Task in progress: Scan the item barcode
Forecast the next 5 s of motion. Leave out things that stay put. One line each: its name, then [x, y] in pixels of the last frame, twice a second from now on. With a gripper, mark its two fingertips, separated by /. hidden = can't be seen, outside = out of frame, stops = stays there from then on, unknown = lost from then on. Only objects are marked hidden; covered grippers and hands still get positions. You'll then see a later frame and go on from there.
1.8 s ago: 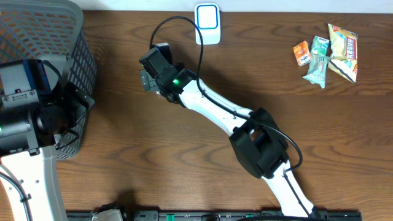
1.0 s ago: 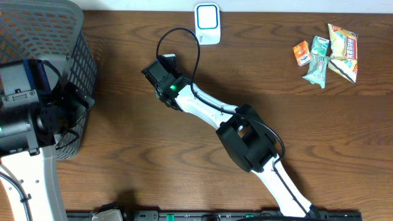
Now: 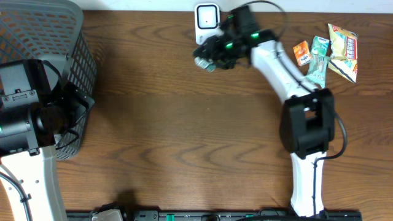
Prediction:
dark green packet with round label: [205, 62] [221, 51] [214, 53] [198, 31] [200, 19] hidden hidden [316, 50] [317, 52] hidden hidden
robot's right gripper: [198, 52]/[207, 60] [221, 38]/[224, 53] [209, 43]/[213, 57] [186, 24]/[199, 28] outside [207, 2]/[223, 1] outside [312, 17]/[331, 20] [305, 33]/[336, 36] [260, 37]/[296, 35] [236, 57]/[271, 49]

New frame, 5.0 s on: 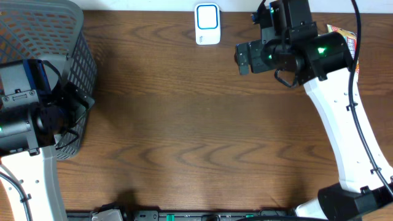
robot's right gripper: [236, 57]/[271, 49] [247, 87]/[283, 76] [252, 124]/[284, 115] [253, 132]/[285, 122] [258, 147]/[289, 139] [256, 141]/[287, 132] [260, 137]/[291, 128] [264, 134]/[296, 125] [267, 130]/[300, 123] [282, 126]/[315, 124] [285, 125]/[318, 125]

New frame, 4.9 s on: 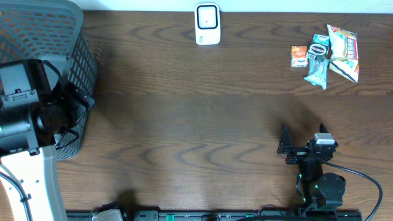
robot's left gripper: [58, 129]/[83, 100] [57, 129]/[83, 99] [58, 129]/[83, 99] [58, 129]/[83, 100] [58, 129]/[83, 100] [58, 133]/[84, 103] [94, 117]/[127, 109] [105, 139]/[136, 137] [103, 139]/[135, 138] [103, 130]/[135, 129] [108, 121]/[140, 123]

